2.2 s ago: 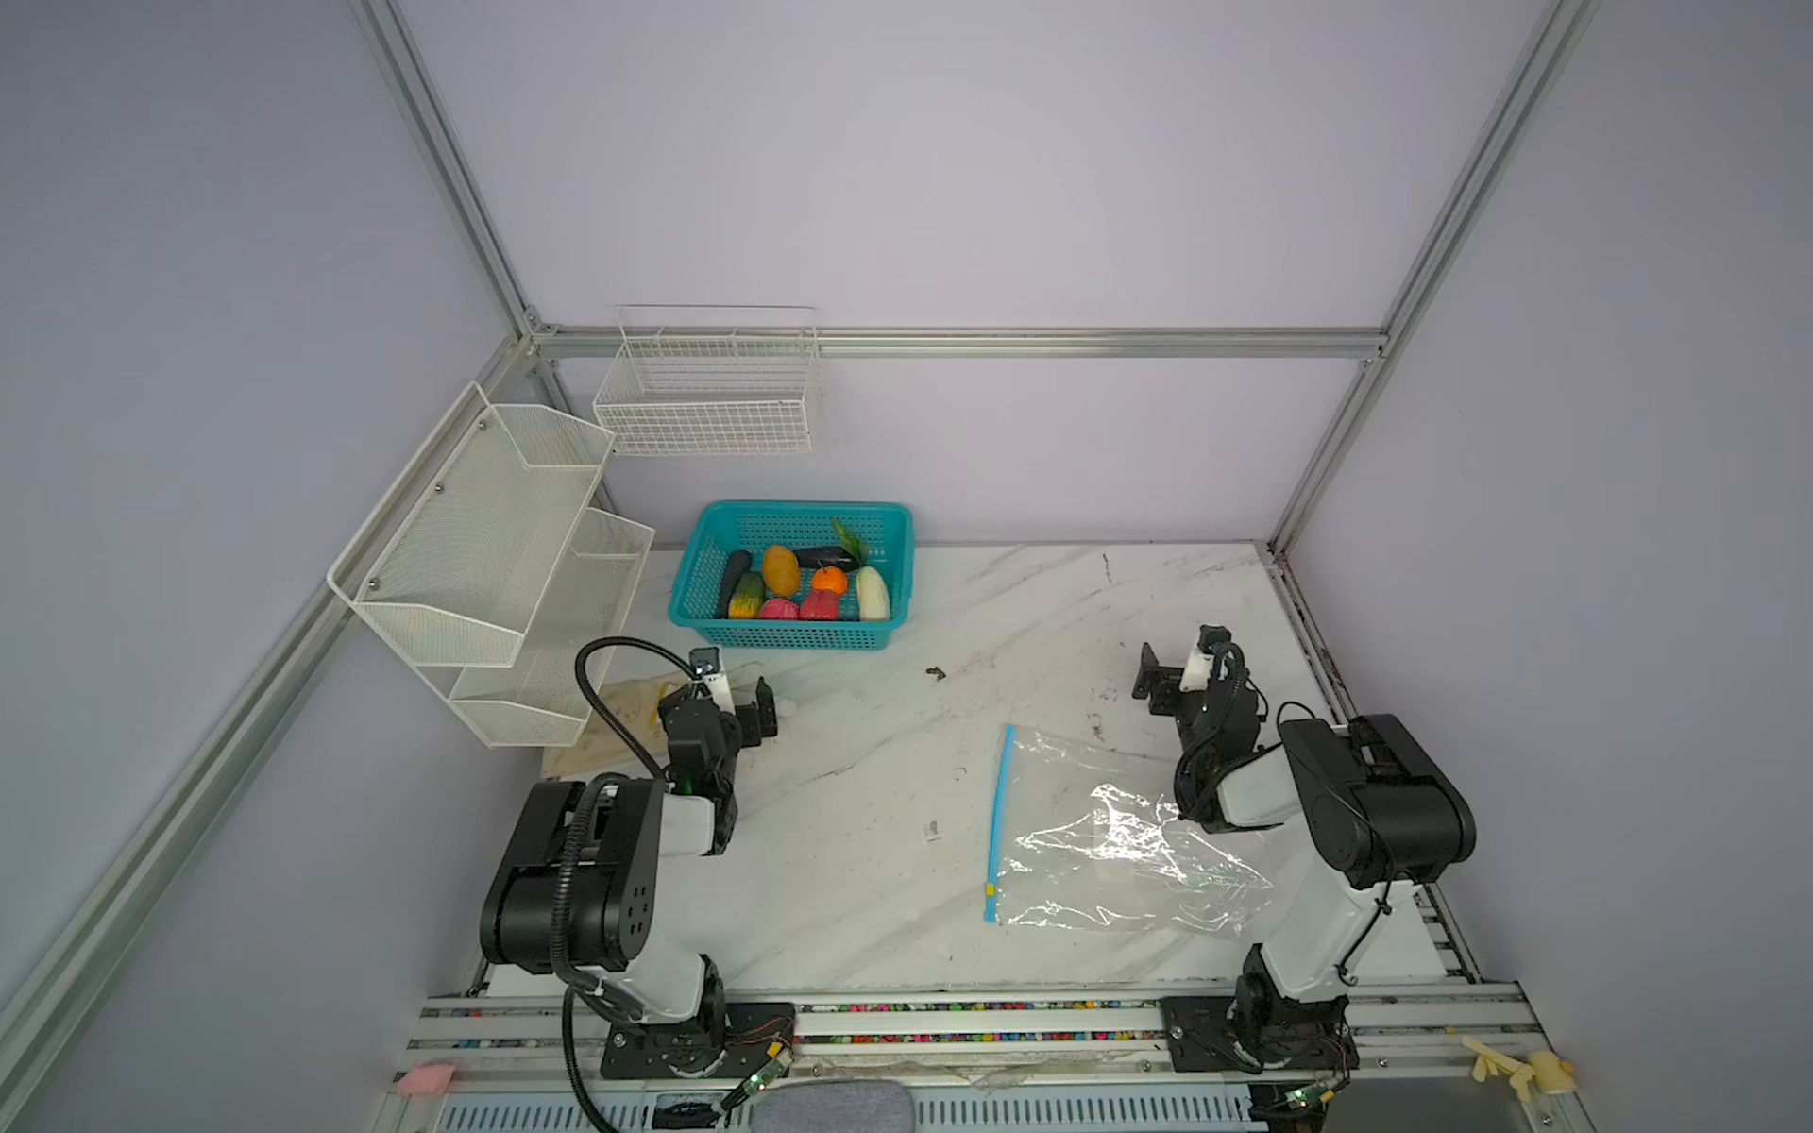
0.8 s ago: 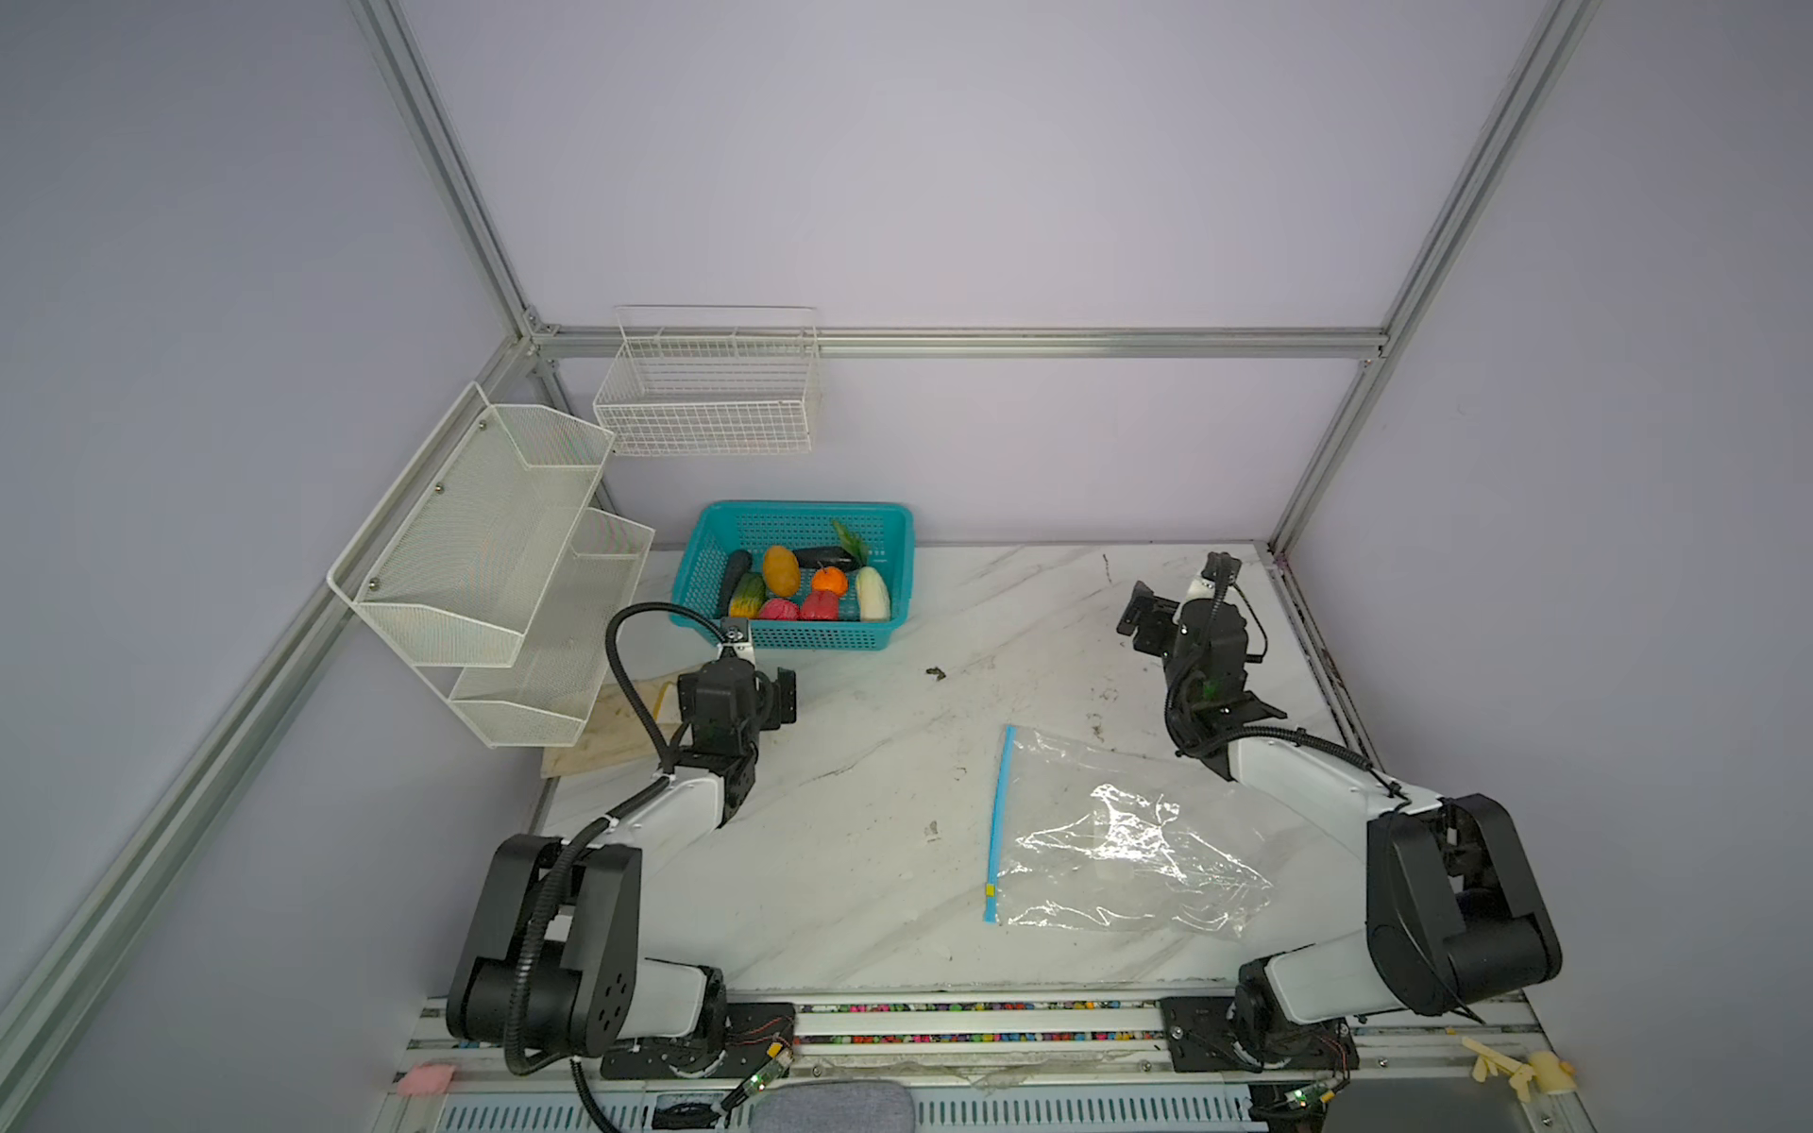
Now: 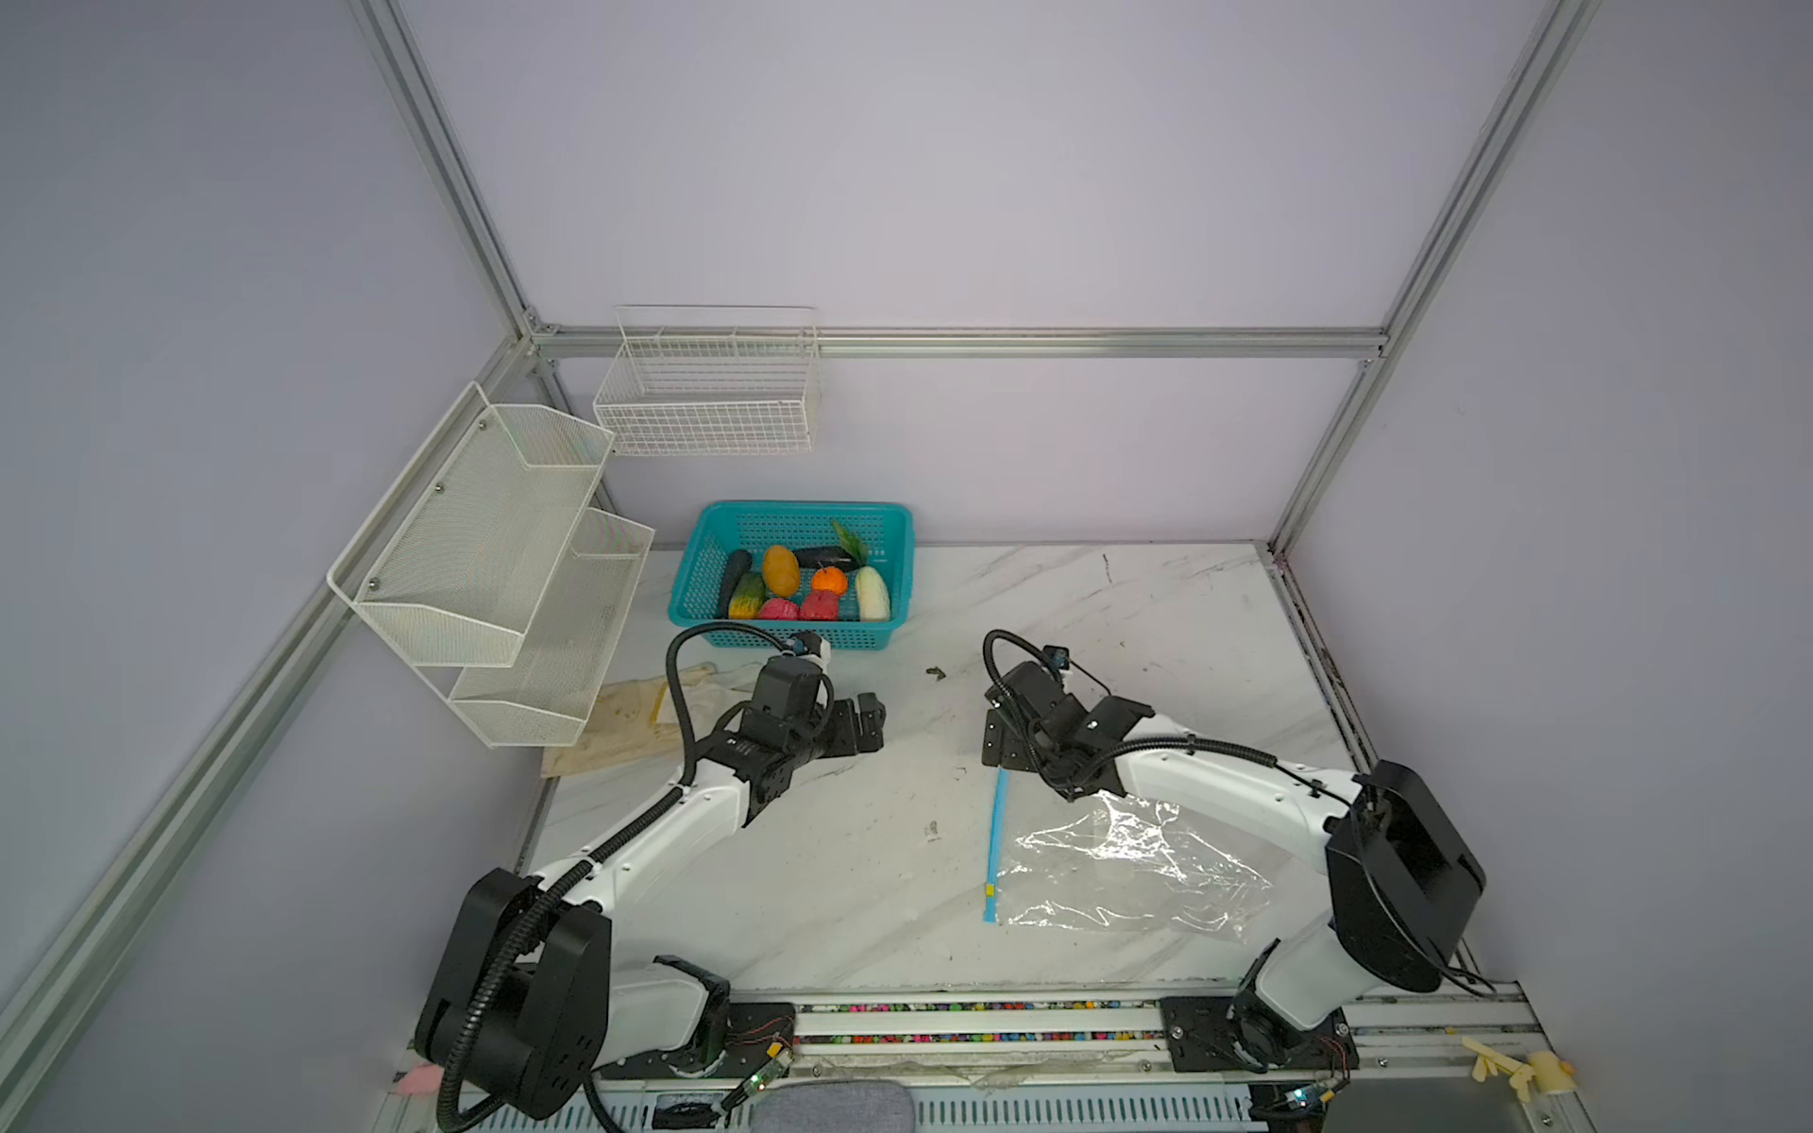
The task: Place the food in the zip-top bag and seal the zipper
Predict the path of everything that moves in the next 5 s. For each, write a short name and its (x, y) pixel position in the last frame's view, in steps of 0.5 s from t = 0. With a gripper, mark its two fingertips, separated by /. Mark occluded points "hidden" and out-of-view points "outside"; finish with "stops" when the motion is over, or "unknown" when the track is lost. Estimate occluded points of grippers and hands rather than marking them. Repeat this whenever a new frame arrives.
teal plastic basket: (793, 572) (793, 572) (793, 572) (800, 572) (807, 572) (849, 577) (889, 582) (904, 583) stops
green and orange mango: (745, 598) (745, 598) (745, 598) (751, 599) (757, 600) (795, 606) (833, 612) (847, 615) stops
dark cucumber: (731, 583) (731, 583) (731, 583) (737, 585) (743, 586) (777, 595) (812, 602) (824, 603) stops
yellow potato: (779, 569) (779, 569) (779, 569) (785, 569) (791, 569) (822, 576) (857, 582) (873, 583) stops
purple eggplant: (824, 555) (824, 555) (824, 555) hidden hidden hidden hidden hidden (912, 564) stops
white radish with green leaves: (867, 581) (867, 581) (867, 581) (874, 581) (881, 581) (920, 581) (955, 583) (966, 586) stops
small orange fruit: (830, 581) (830, 581) (830, 581) hidden hidden hidden hidden hidden (921, 589) stops
pink round fruit: (779, 612) (779, 612) (779, 612) hidden hidden hidden hidden hidden (884, 626) stops
red pepper: (819, 606) (819, 606) (819, 606) hidden hidden (906, 609) (916, 612) (926, 615) stops
robot's left gripper: (818, 718)/(882, 712) (836, 749)/(895, 737) (843, 696)/(901, 681) (865, 584)/(919, 572) (896, 593)/(945, 580) (958, 583)/(1004, 573) (1010, 583)/(1055, 574) (929, 527)/(984, 518) (777, 589)/(836, 569) (785, 638)/(836, 613) (814, 609)/(859, 584)
robot's right gripper: (997, 734)/(1065, 743) (979, 770)/(1042, 776) (964, 753)/(1025, 760) (971, 739)/(1032, 747) (984, 734)/(1046, 744) (994, 735)/(1056, 746) (1006, 739)/(1069, 752) (999, 731)/(1060, 743) stops

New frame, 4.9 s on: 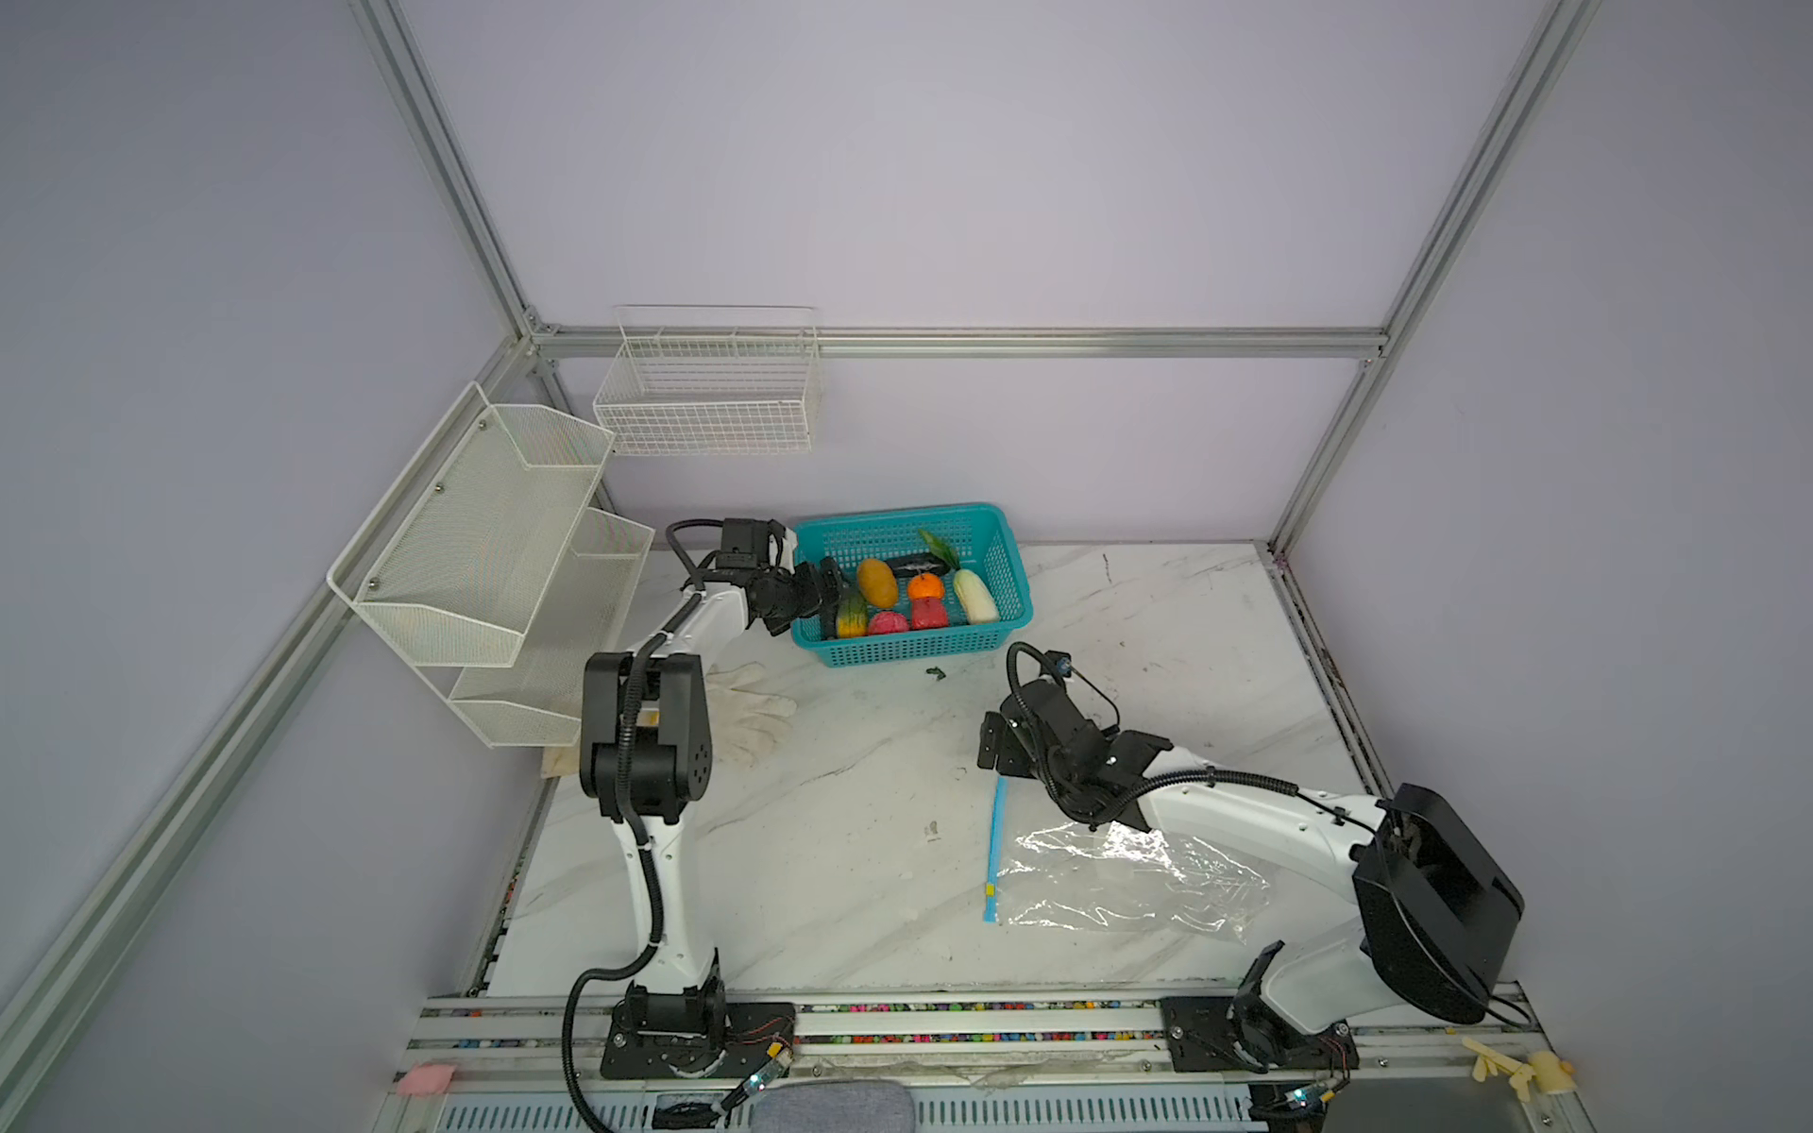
robot's left gripper: (810, 610)/(855, 585) (817, 606)/(862, 581) (785, 623)/(839, 598) (786, 646)/(839, 620) (787, 647)/(841, 622) (789, 650)/(841, 625) (791, 658)/(843, 633) (805, 698)/(858, 674) stops
robot's right gripper: (986, 728)/(1047, 736) (1006, 741)/(1059, 752) (984, 763)/(1034, 769) (994, 774)/(1031, 777) (1002, 777)/(1026, 779) (1018, 780)/(1018, 780) (1019, 771)/(1020, 772) (996, 780)/(1049, 786) (1018, 787)/(1056, 789) (1024, 785)/(1049, 787) (1034, 794)/(1059, 795)

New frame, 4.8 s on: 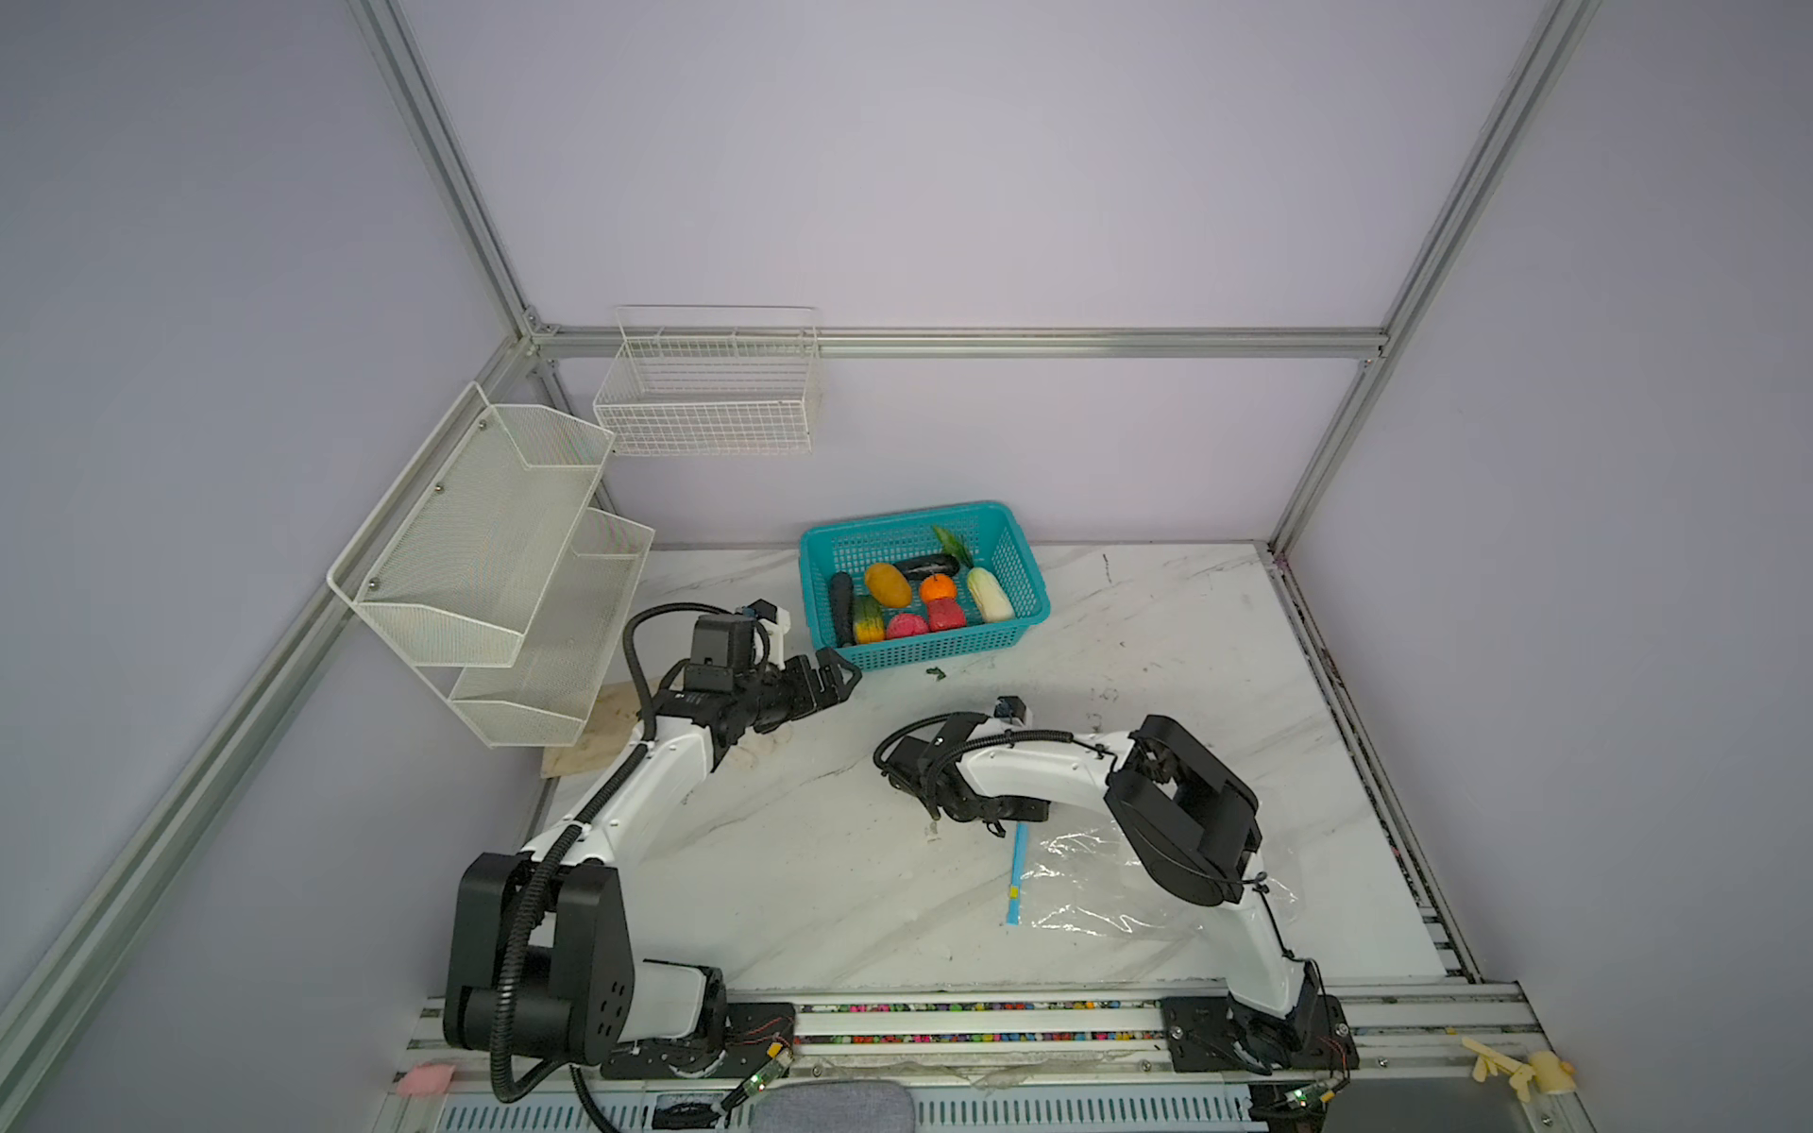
clear zip-top bag with blue zipper: (1142, 838) (1143, 840) (1139, 836) (1110, 804) (1110, 780) (1108, 770) (1102, 769) stops
robot's left gripper: (807, 697)/(859, 674) (807, 697)/(859, 674) (807, 699)/(858, 676) (823, 709)/(874, 690) (915, 730)/(955, 728) (952, 761)/(981, 759) (969, 759)/(980, 758) stops
robot's right gripper: (1028, 789)/(1054, 791) (1045, 796)/(1054, 796) (1046, 787)/(1046, 787) (994, 743)/(994, 743) (999, 722)/(999, 722) (996, 715)/(996, 715) (993, 718)/(993, 718) (992, 720)/(1004, 722) (984, 736)/(1005, 738) (984, 753)/(996, 754) (1003, 753)/(1004, 753)

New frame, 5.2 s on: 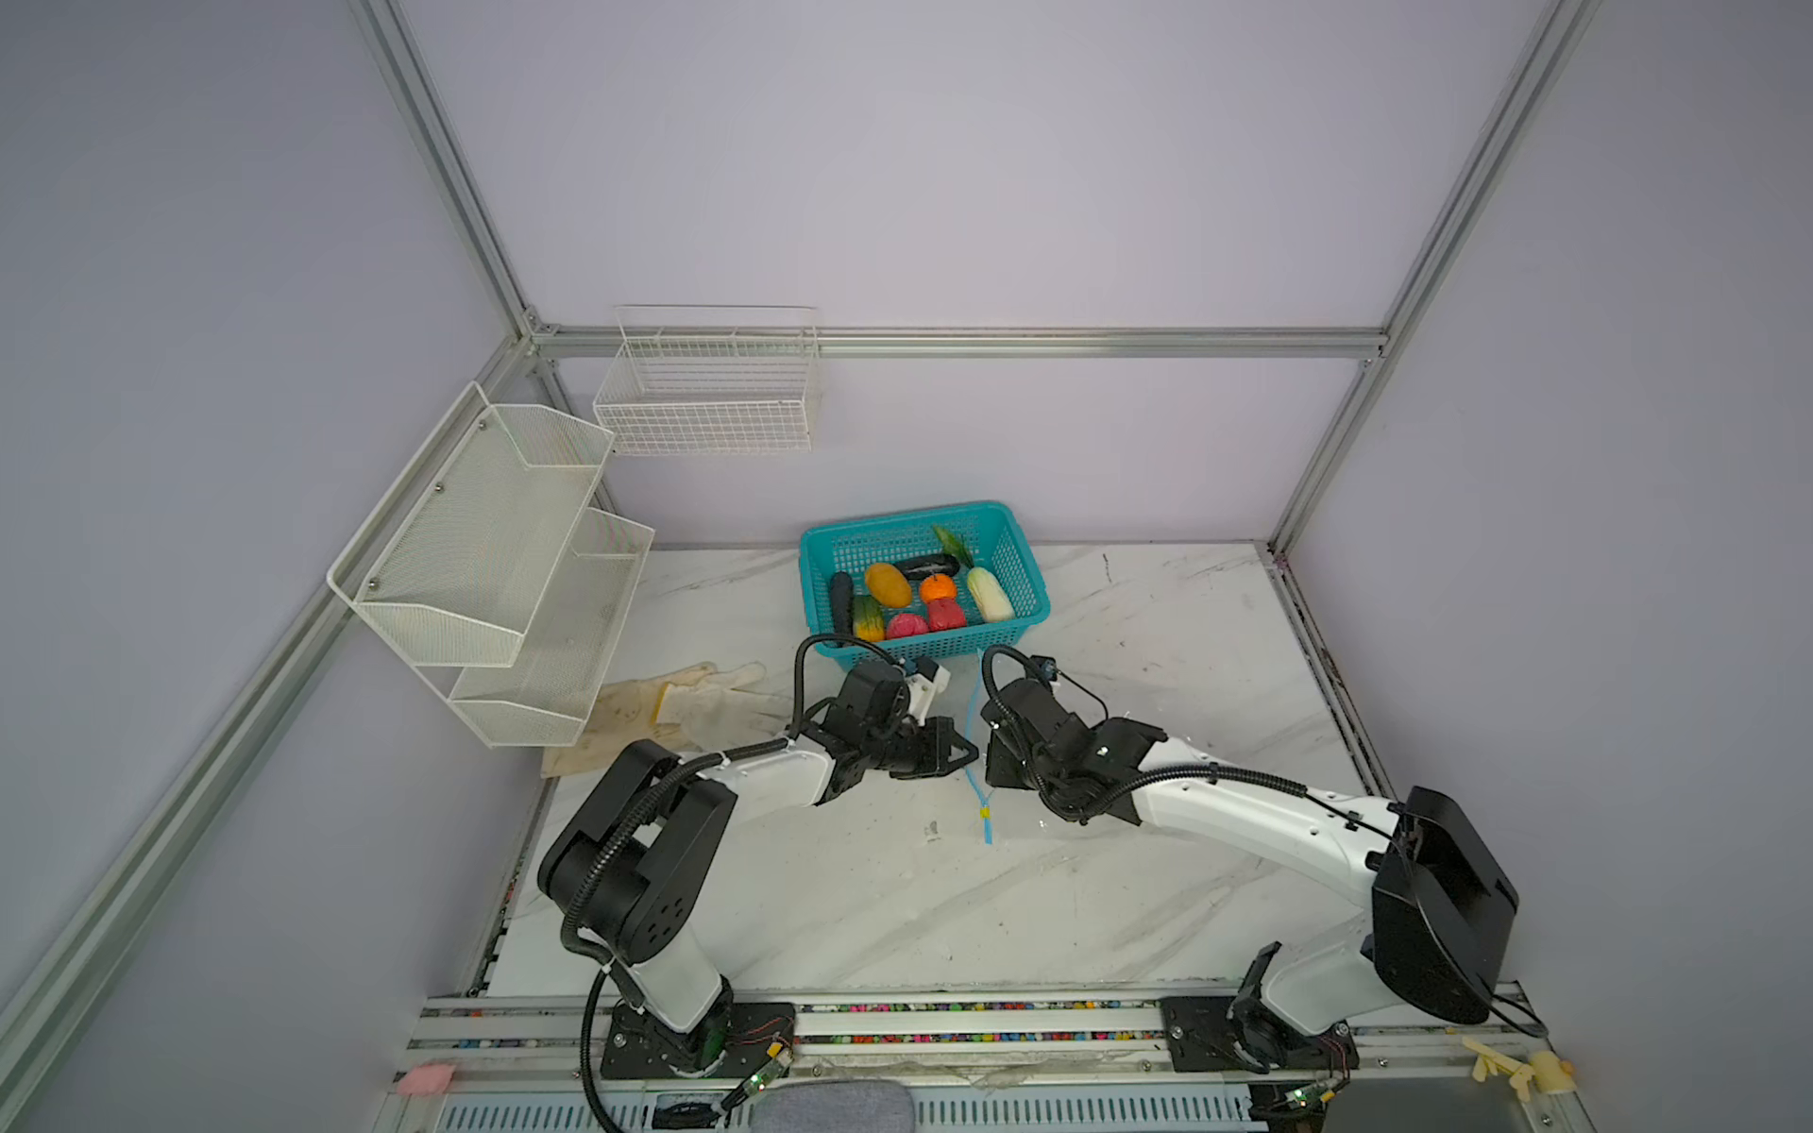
robot's left gripper: (975, 755)/(976, 755) (971, 751)/(972, 751) (969, 752)/(970, 752) (964, 748)/(965, 748) (957, 750)/(971, 748) (929, 709)/(956, 704) (894, 600)/(929, 596) (875, 618)/(916, 616) (865, 612)/(900, 612) (852, 622)/(888, 622) (855, 630)/(891, 629)

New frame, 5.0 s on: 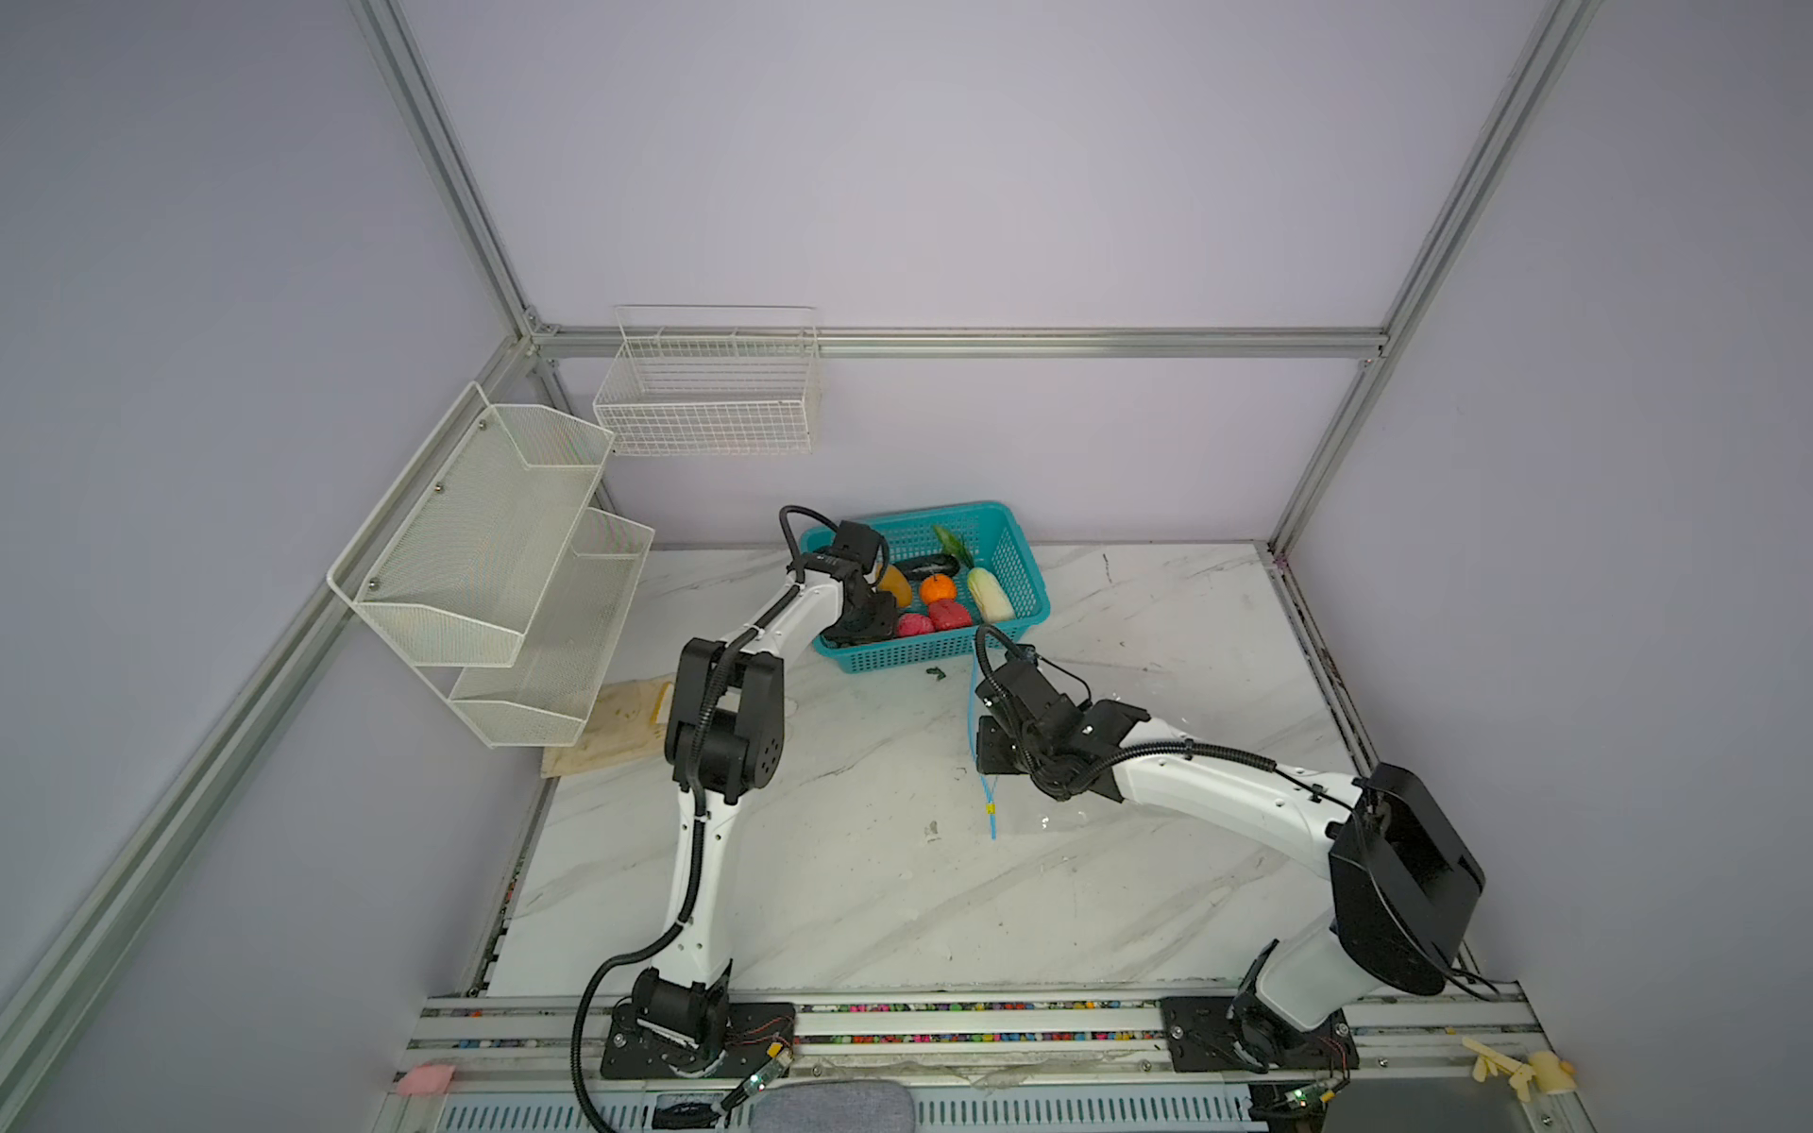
clear zip-top bag with blue zipper: (1093, 759) (1092, 758) (1091, 756) (1091, 756) (1091, 756) (1091, 754) (1089, 749) (1086, 741) (1080, 733) stops
green and orange mango: (867, 620) (867, 620) (867, 620) (868, 620) (870, 617) (863, 611) (876, 612) (902, 622) (934, 642) (959, 655) (960, 664)
robot's left gripper: (855, 630)/(891, 629) (861, 628)/(891, 627) (858, 628)/(893, 627) (860, 627)/(891, 626) (857, 615)/(886, 614) (850, 608)/(878, 605) (857, 594)/(883, 590) (890, 628)/(909, 620) (929, 640)/(943, 634) (951, 655)/(964, 650) (949, 671)/(963, 665)
robot's right gripper: (995, 739)/(996, 739) (995, 738)/(995, 738) (993, 735)/(994, 735) (993, 735)/(994, 735) (993, 735)/(994, 735) (992, 732)/(992, 732) (989, 733)/(990, 733) (982, 713)/(982, 713) stops

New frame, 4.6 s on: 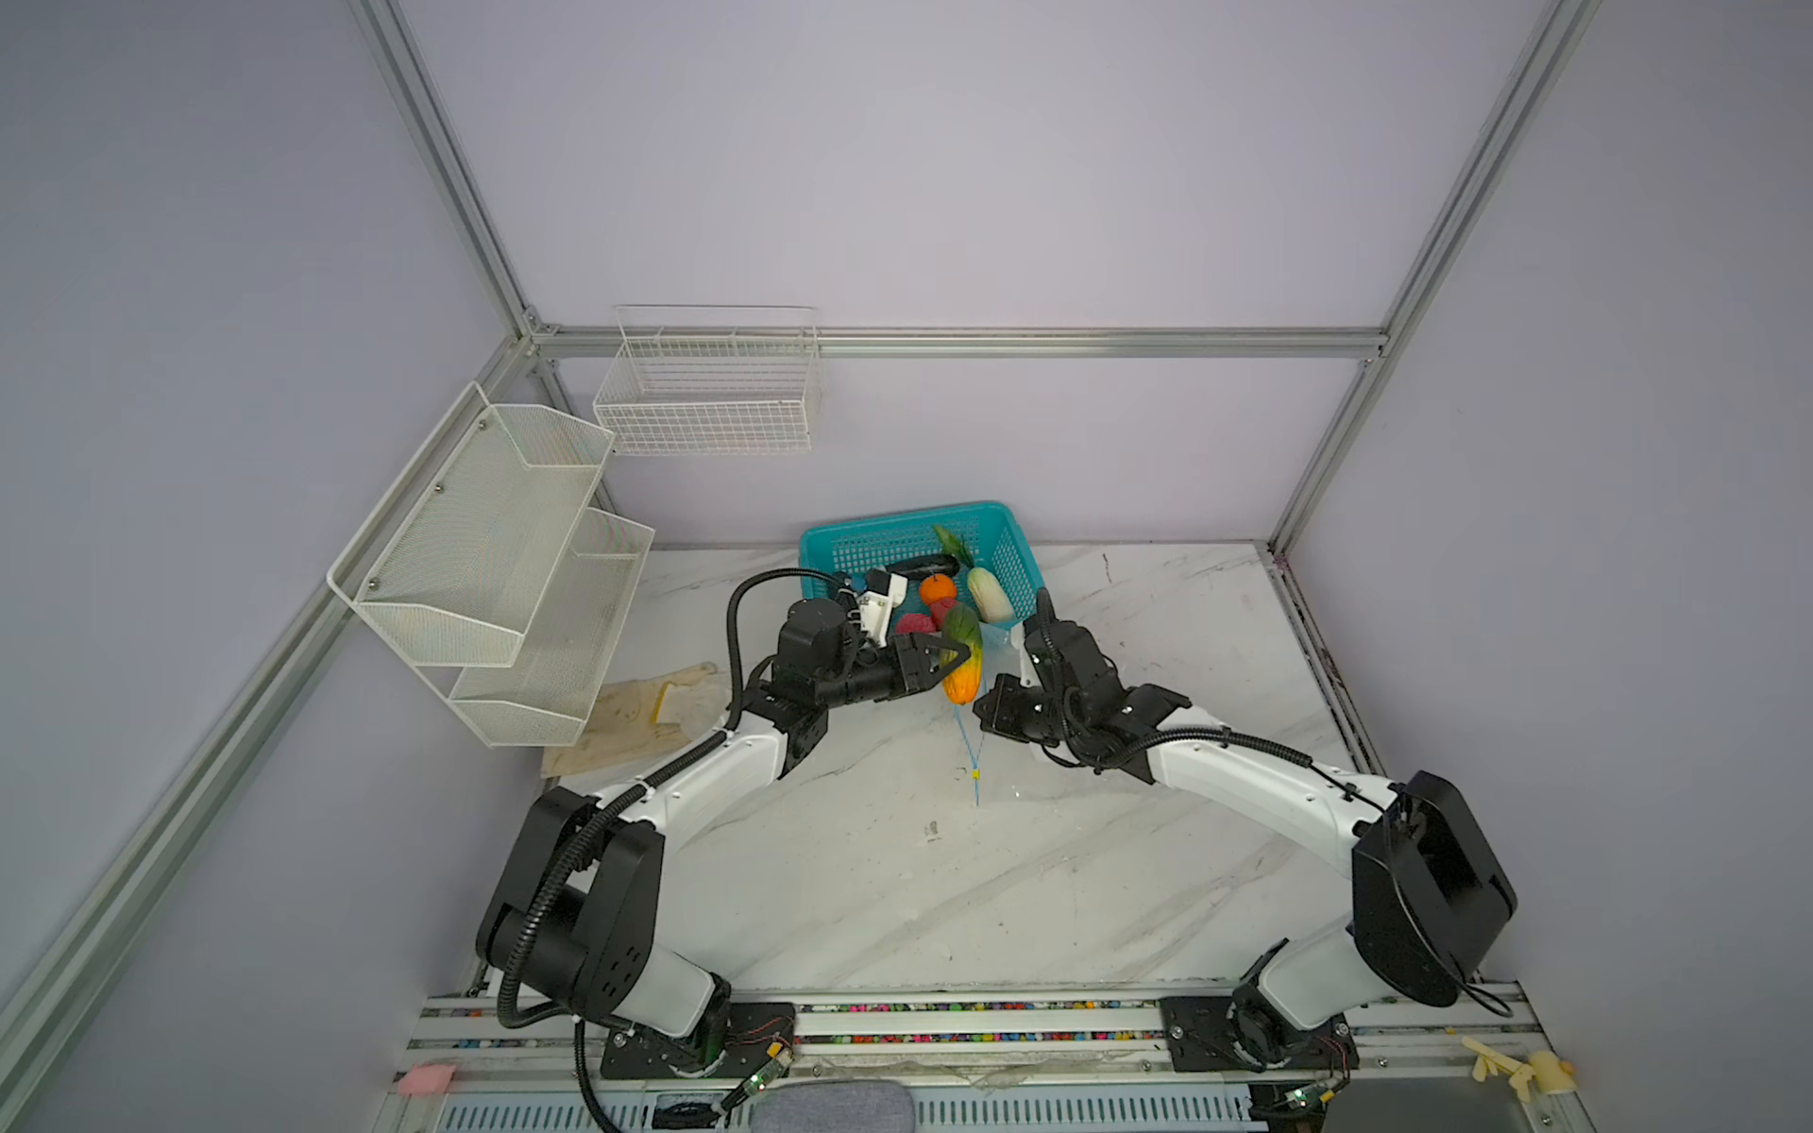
green and orange mango: (963, 657) (959, 666) (954, 675) (952, 688) (952, 708) (952, 723) (954, 731) (1001, 744) hidden hidden hidden
robot's left gripper: (953, 657)/(966, 652) (950, 670)/(964, 665) (950, 675)/(965, 669) (942, 686)/(958, 681) (944, 709)/(961, 705) (945, 727)/(963, 723) (944, 733)/(962, 728) (940, 731)/(971, 722) (936, 728)/(969, 719) (914, 656)/(953, 651) (881, 594)/(922, 592)

